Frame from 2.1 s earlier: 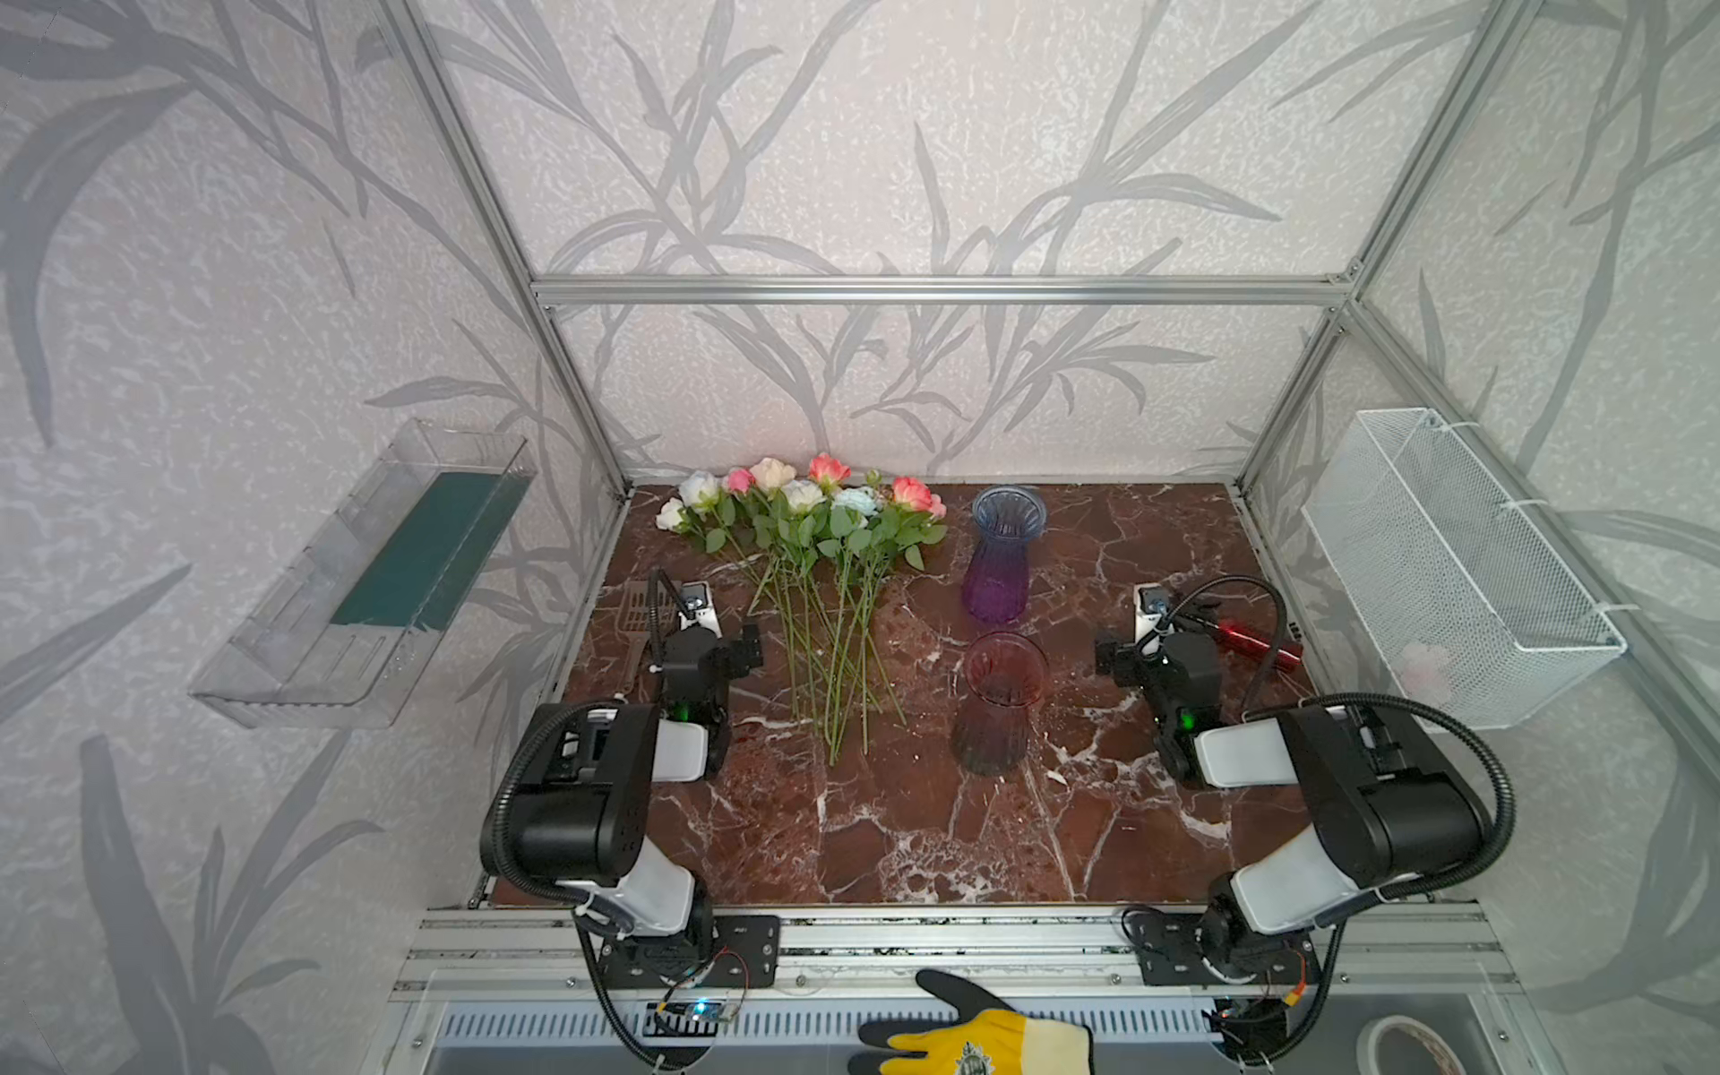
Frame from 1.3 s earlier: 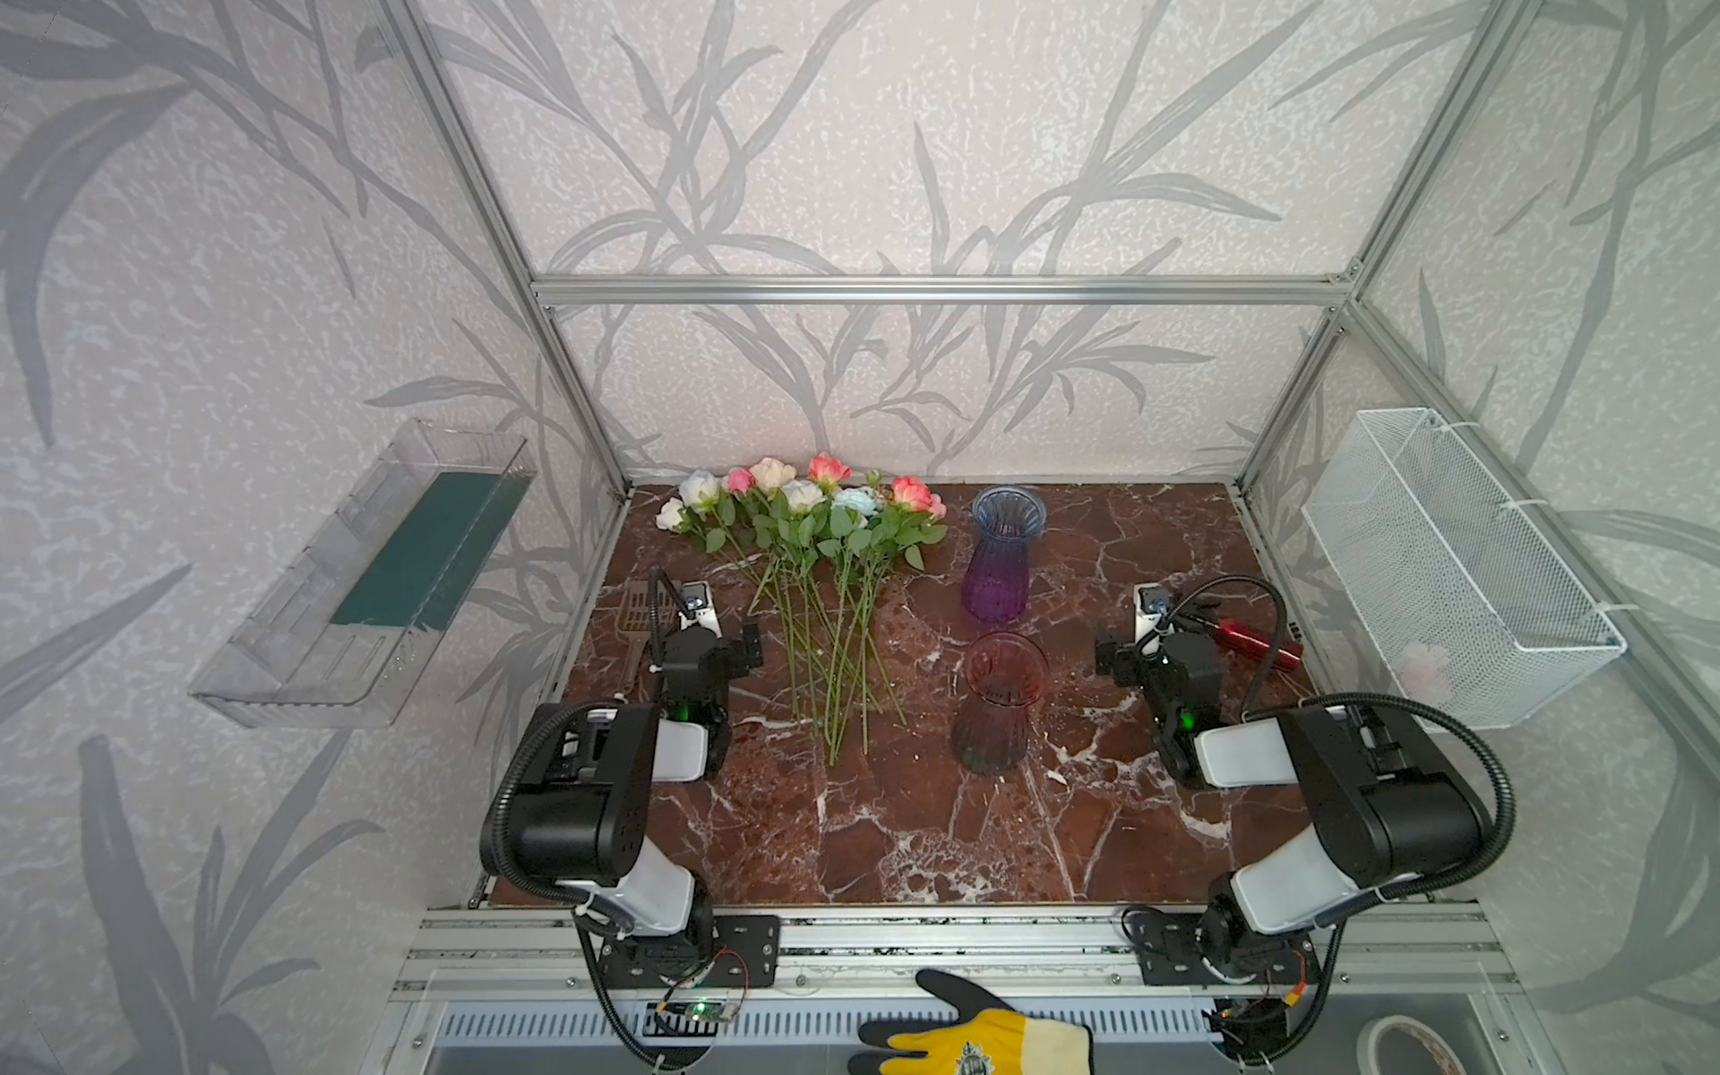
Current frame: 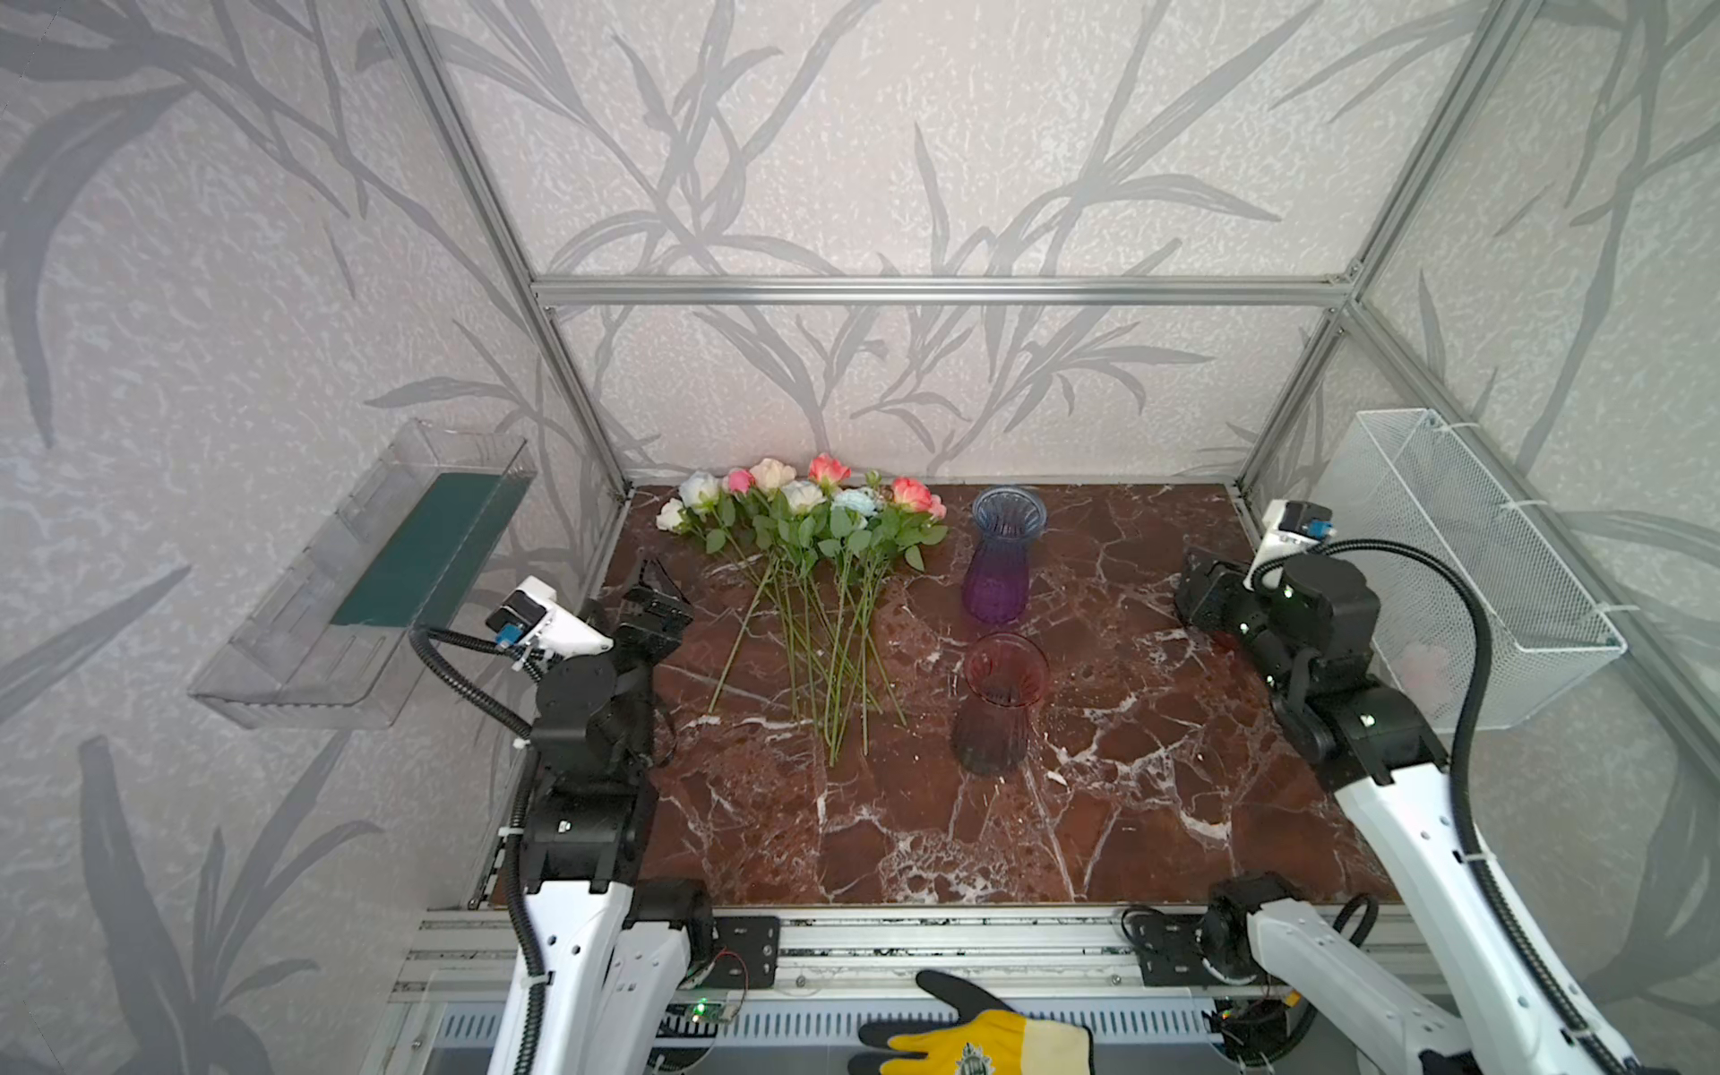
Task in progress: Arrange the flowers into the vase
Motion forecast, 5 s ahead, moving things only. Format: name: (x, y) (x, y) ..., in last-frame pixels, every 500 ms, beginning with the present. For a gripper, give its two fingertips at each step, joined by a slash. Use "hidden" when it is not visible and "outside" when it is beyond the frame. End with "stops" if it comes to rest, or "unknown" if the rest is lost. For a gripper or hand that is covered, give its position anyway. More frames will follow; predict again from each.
red glass vase: (997, 704) (997, 704) (996, 705) (994, 707) (997, 694) (1000, 674) stops
light blue flower stem: (849, 570) (849, 570) (849, 570) (849, 570) (849, 570) (849, 570) (845, 570) (833, 543) (822, 442) (923, 461) (971, 458)
robot's left gripper: (600, 596)/(650, 554) (711, 605)/(742, 582) (782, 632)/(816, 615) (793, 630)/(827, 615) (811, 627)/(844, 615) (820, 634)/(850, 625) (834, 628)/(848, 626) (839, 627)/(839, 627) (828, 542)/(829, 542) (915, 558)/(916, 559) (937, 583)/(937, 583)
robot's right gripper: (1186, 547)/(1227, 559) (1080, 628)/(1111, 626) (1043, 650)/(1071, 646) (1031, 657)/(1047, 655) (1032, 650)/(1036, 649) (1038, 619)/(1042, 619) (1042, 616)/(1066, 615) (1075, 613)/(1102, 611) (1067, 608)/(1092, 606) (1023, 560)/(1041, 555) (936, 567)/(954, 558)

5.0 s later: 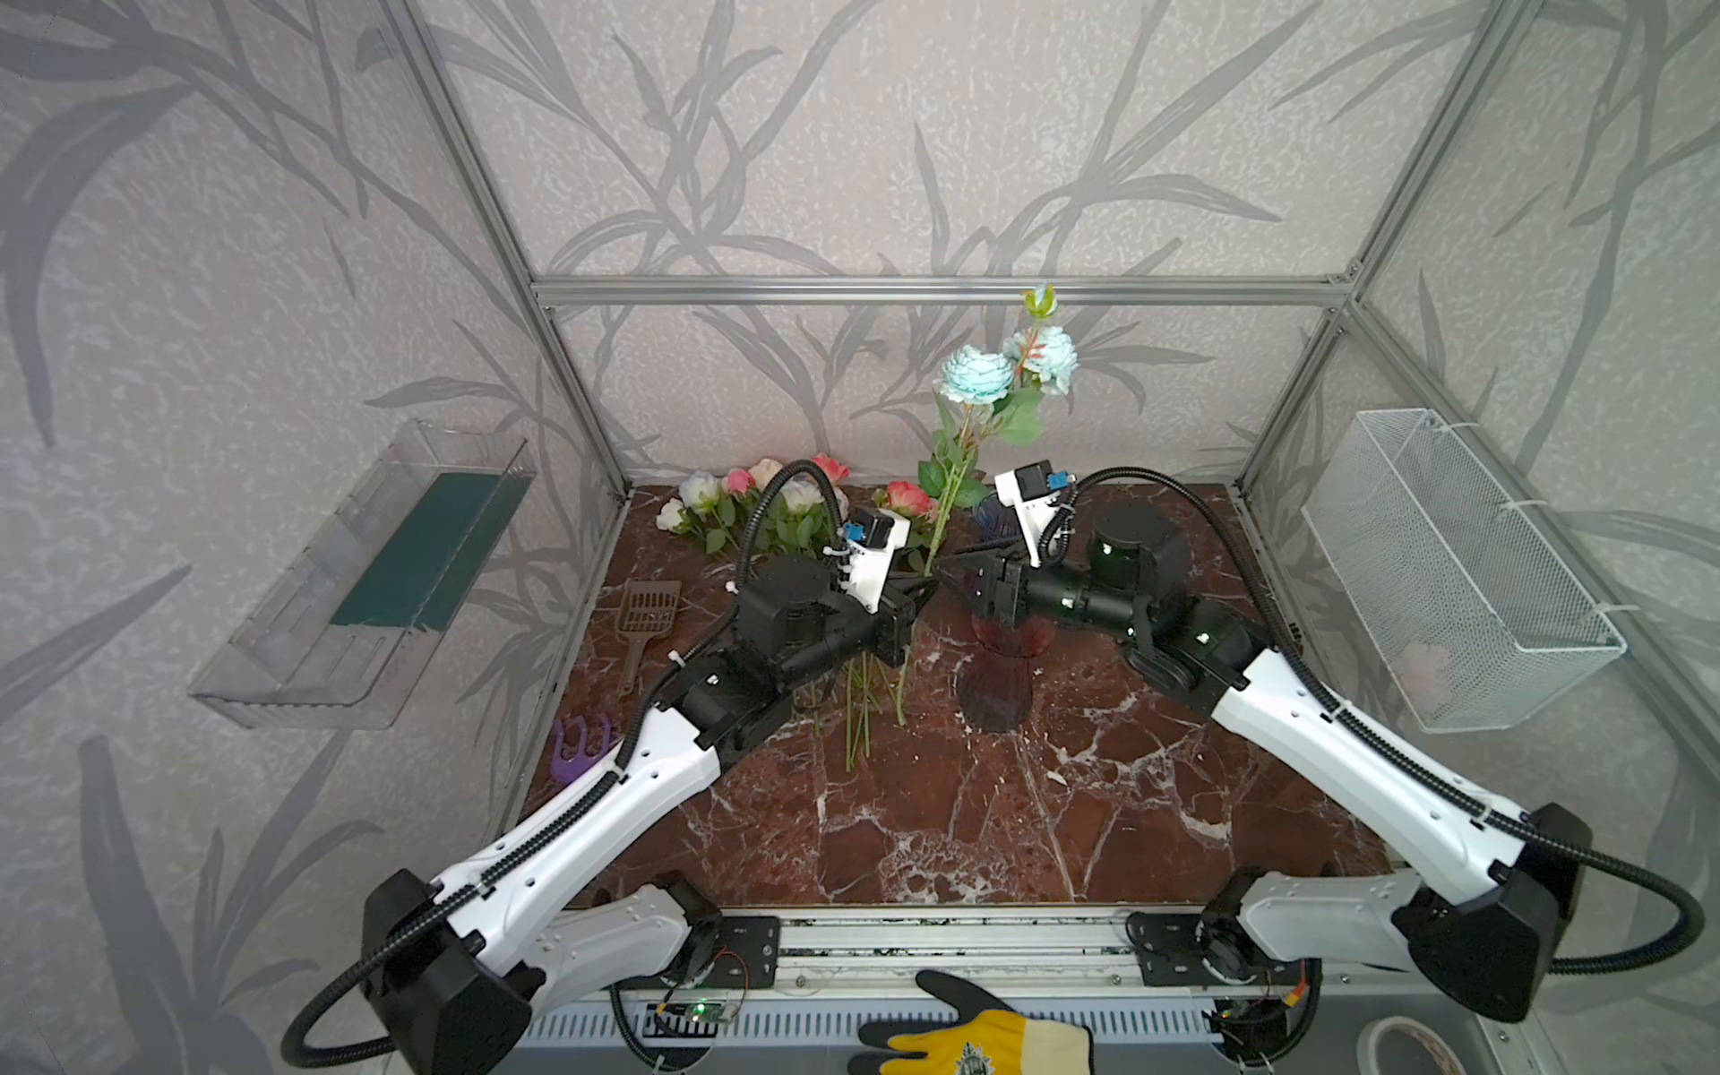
light blue flower stem: (973, 457) (968, 455) (991, 436) (1123, 373) (1097, 440) (1055, 505) (1031, 527) stops
robot's left gripper: (937, 582)/(937, 582) (937, 582)/(937, 582) (905, 558)/(943, 583) (842, 539)/(893, 556) (845, 539)/(896, 555) (854, 548)/(905, 563) (863, 558)/(913, 571) (870, 567)/(895, 571) (844, 629)/(861, 630) (852, 641)/(856, 642) (851, 623)/(851, 623)
robot's right gripper: (933, 567)/(951, 558) (927, 543)/(930, 542) (935, 529)/(936, 529) (1045, 474)/(1046, 473) (1034, 541)/(1036, 541) (1014, 582)/(1022, 580) (1022, 602)/(1037, 598) (1083, 635)/(1097, 631) (1088, 662)/(1101, 660) stops

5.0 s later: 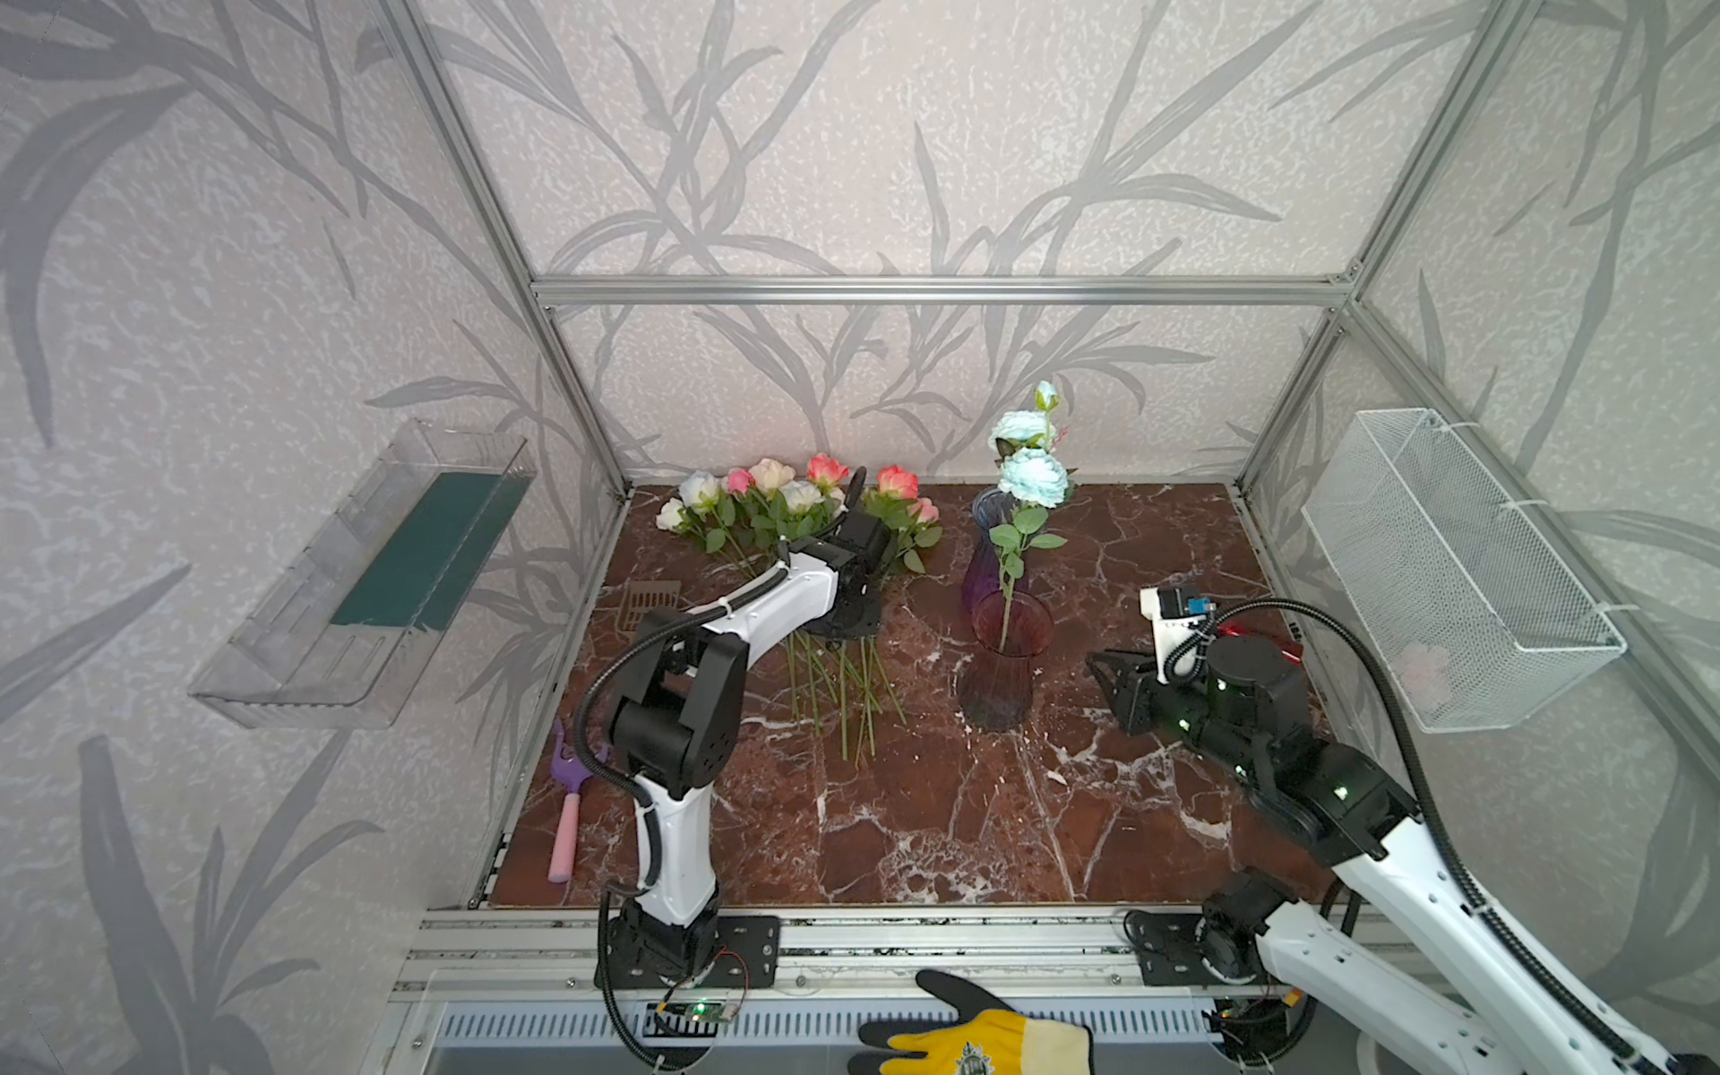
large coral rose: (873, 570) (879, 449) (921, 423) (973, 448) (1027, 429) (1192, 374) (1142, 415) (1070, 489) (1029, 525) stops
robot's left gripper: (852, 629)/(852, 629) (848, 556)/(848, 556) (914, 573)/(914, 573) (941, 591)/(942, 592) (914, 577)/(952, 605) (832, 550)/(883, 566) (829, 549)/(881, 563) (834, 550)/(886, 564) (842, 554)/(894, 568) (848, 558)/(901, 569) (866, 583)/(890, 586)
robot's right gripper: (1088, 656)/(1102, 654) (1085, 629)/(1099, 626) (997, 579)/(1015, 565) (922, 566)/(932, 558) (925, 551)/(926, 550) (1095, 481)/(1097, 480) (1069, 490)/(1071, 489) (1031, 565)/(1041, 563) (1030, 593)/(1055, 588) (1076, 611)/(1100, 605) (1100, 643)/(1119, 639)

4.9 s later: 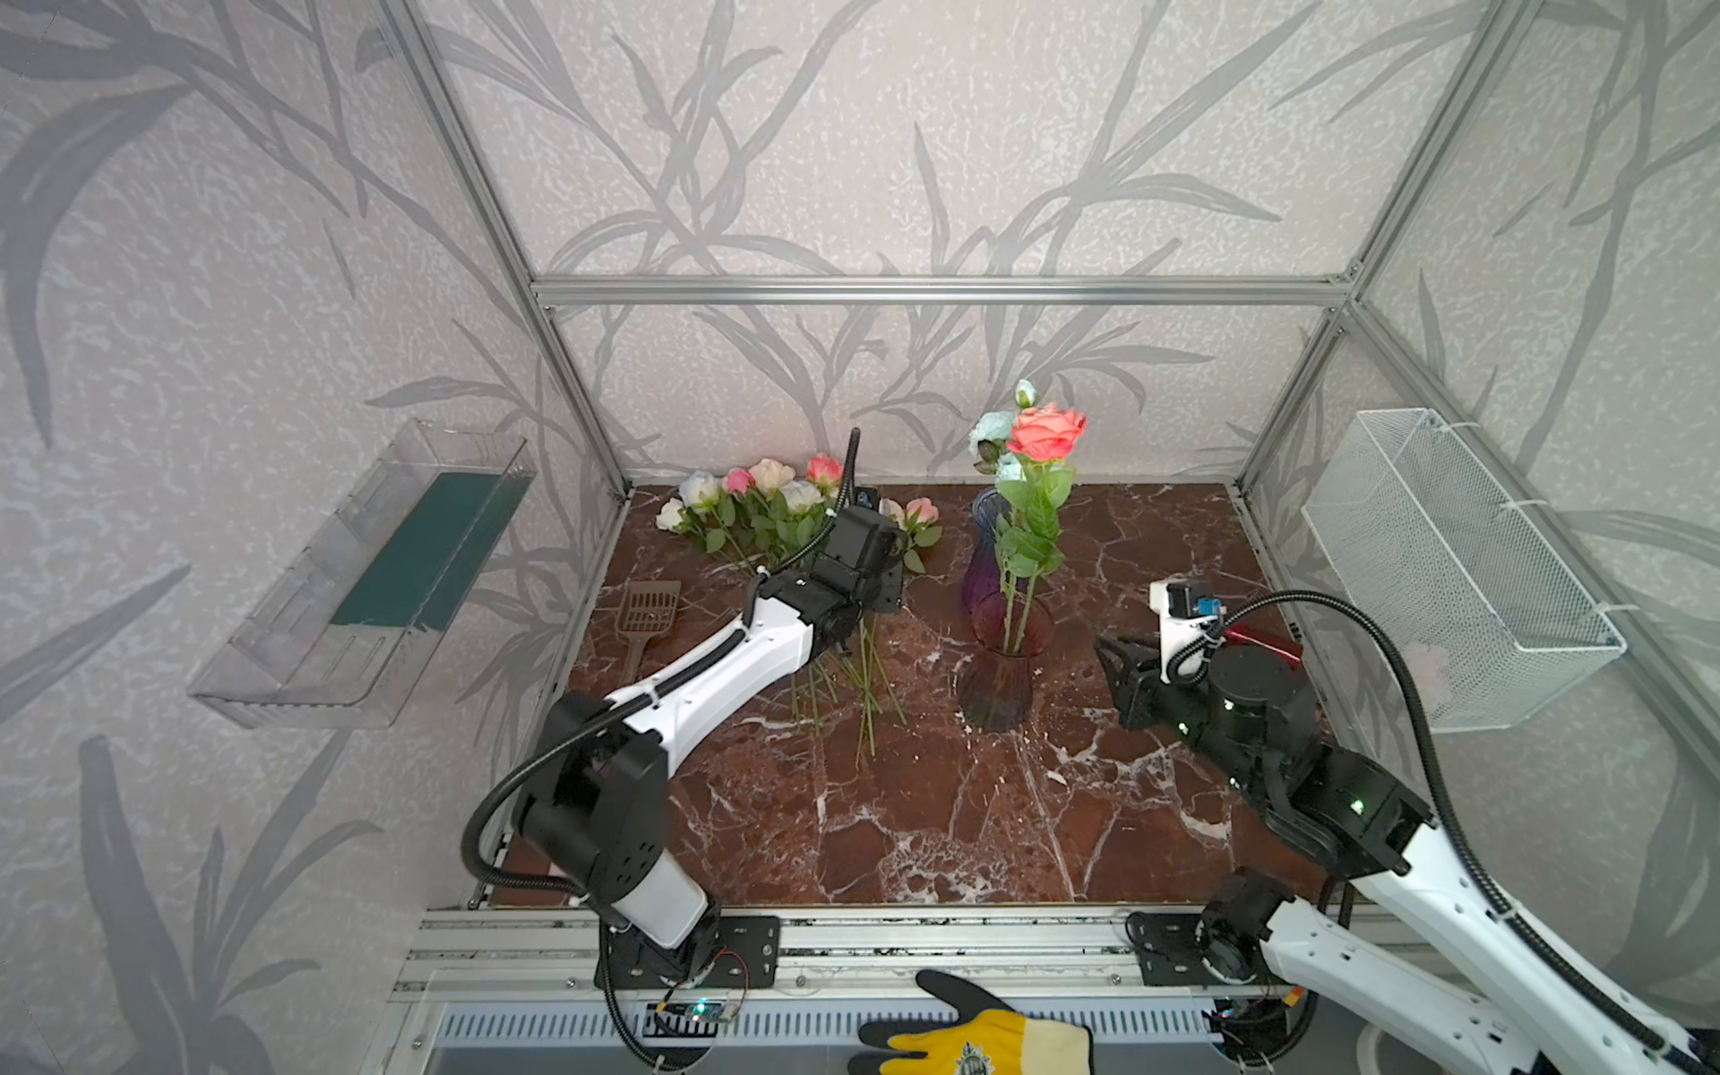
light pink rose: (887, 586) (887, 586) (887, 586) (892, 589) (882, 485) (844, 451) (905, 362) (1001, 404) (1023, 459) (994, 530) (935, 567)
robot's left gripper: (864, 565)/(890, 567) (874, 624)/(894, 628) (879, 606)/(893, 610) (885, 623)/(885, 623) (875, 550)/(876, 550) (846, 547)/(846, 547) (920, 461)/(921, 461) (992, 478)/(992, 479) (1001, 511)/(1002, 512) (982, 534)/(1016, 555) (916, 537)/(958, 562)

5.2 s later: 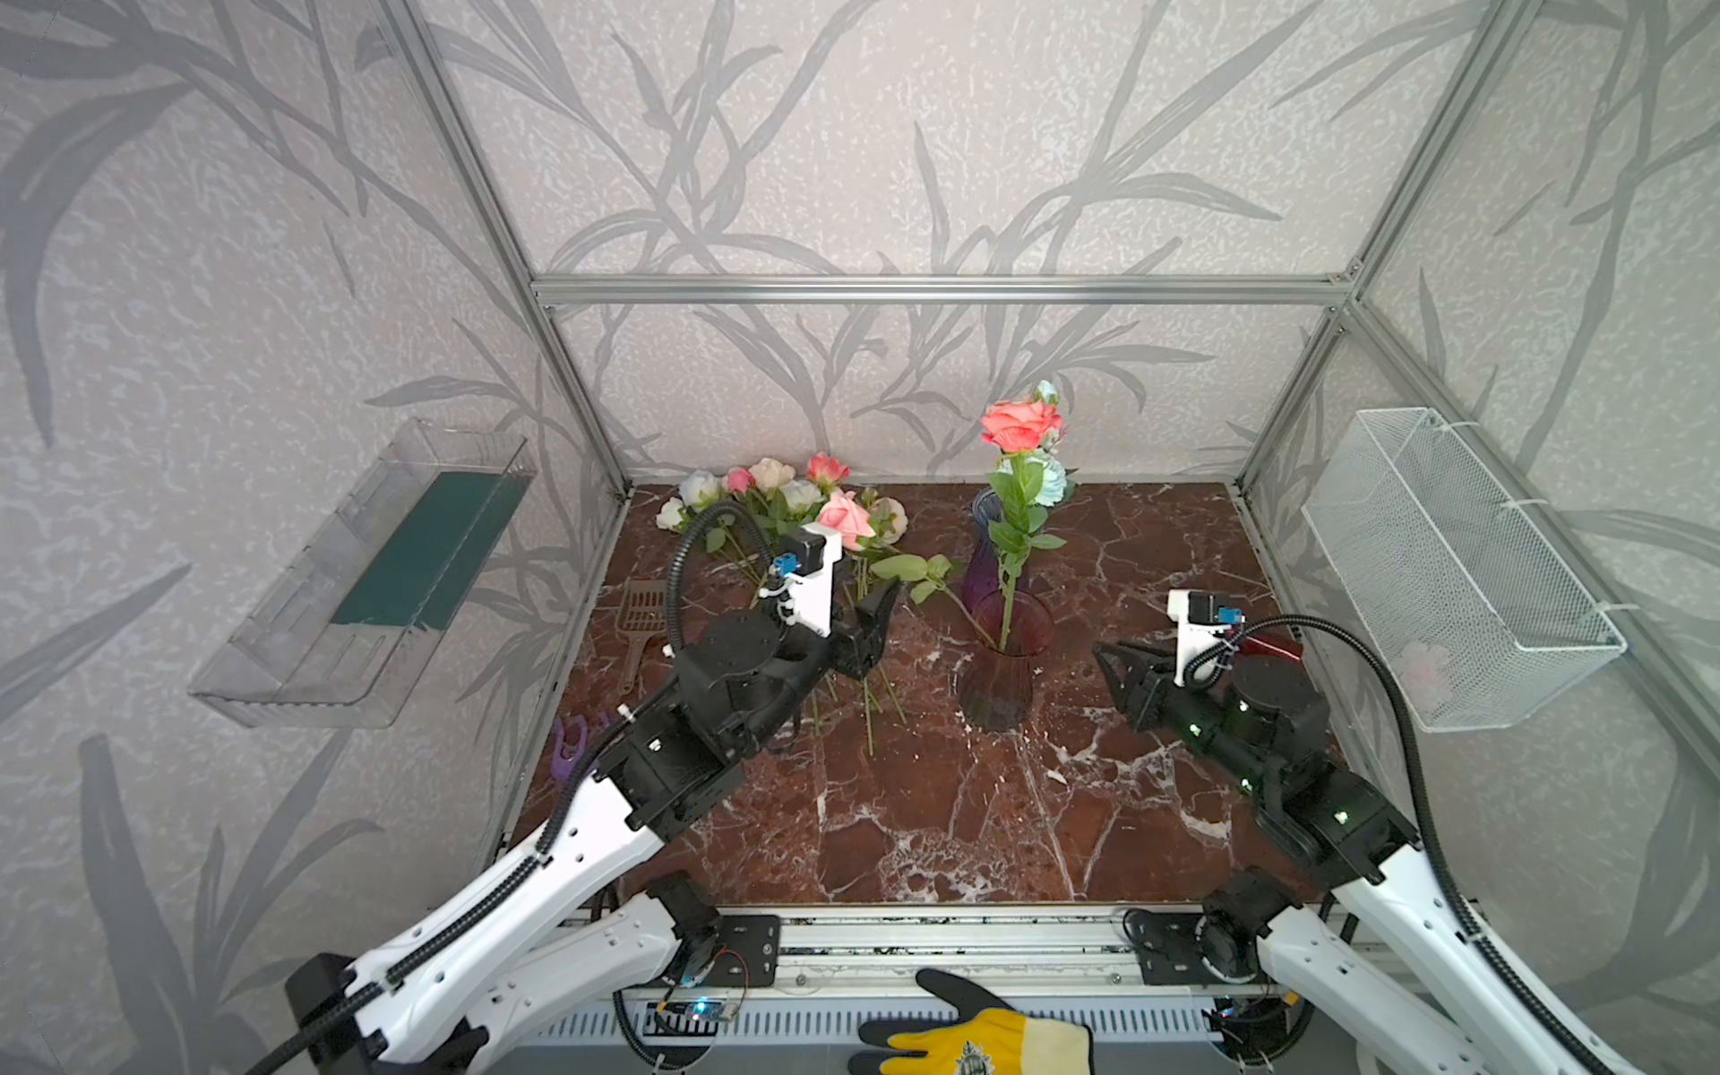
cream flower stem: (865, 589) (865, 589) (865, 589) (865, 589) (865, 589) (868, 556) (869, 599) (871, 607) (870, 601) (843, 546) (806, 438)
small coral pink rose: (833, 564) (833, 564) (833, 564) (837, 565) (844, 567) (857, 537) (855, 583) stops
robot's left gripper: (854, 561)/(898, 579) (805, 619)/(838, 619) (835, 636)/(863, 631) (858, 644)/(875, 640) (866, 644)/(867, 643) (866, 615)/(867, 615) (854, 650)/(862, 647) (853, 654)/(869, 650) (865, 655)/(873, 654) (857, 598)/(859, 598) (764, 508)/(766, 508)
robot's right gripper: (1095, 647)/(1113, 645) (1091, 648)/(1109, 646) (1084, 651)/(1102, 649) (1088, 654)/(1106, 653) (1089, 657)/(1106, 656) (1089, 657)/(1106, 656) (1089, 657)/(1106, 657) (1084, 658)/(1101, 657) (1083, 657)/(1100, 656) (1087, 652)/(1103, 651) (1092, 604)/(1110, 599)

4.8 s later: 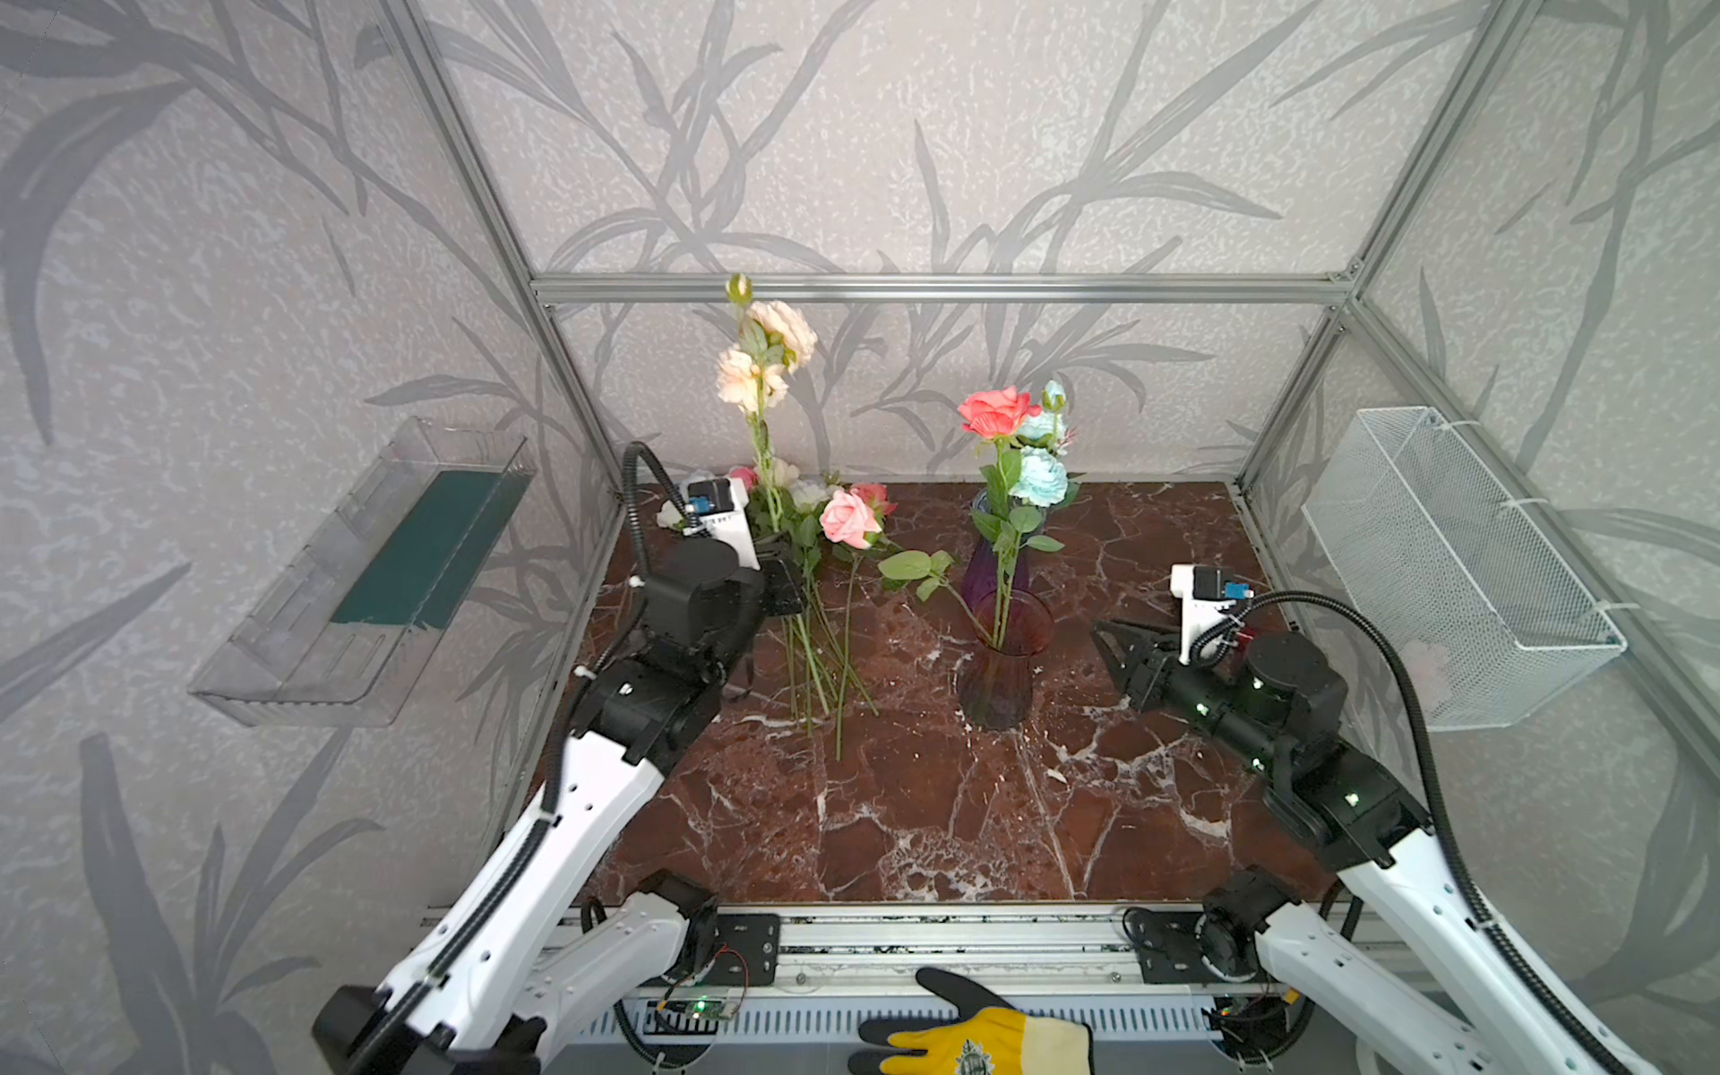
cream flower stem: (774, 451) (855, 417) (1056, 478) (1058, 464) (1070, 457) (1113, 430) (1201, 371) (1123, 467) (1089, 492) (1077, 515) (1083, 535)
robot's left gripper: (790, 540)/(791, 540) (841, 560)/(842, 562) (995, 596)/(997, 597) (1004, 586)/(1005, 588) (1007, 584)/(1008, 586) (923, 595)/(960, 630) (850, 618)/(889, 644) (844, 623)/(885, 648) (848, 628)/(890, 652) stops
robot's right gripper: (1091, 628)/(1107, 625) (1072, 581)/(1088, 571) (1003, 587)/(1015, 566) (1003, 571)/(1017, 558) (987, 554)/(989, 553) (1043, 524)/(1045, 523) (1108, 448)/(1111, 447) (1051, 529)/(1057, 528) (1031, 555)/(1054, 551) (1007, 598)/(1040, 589) (1031, 648)/(1067, 635)

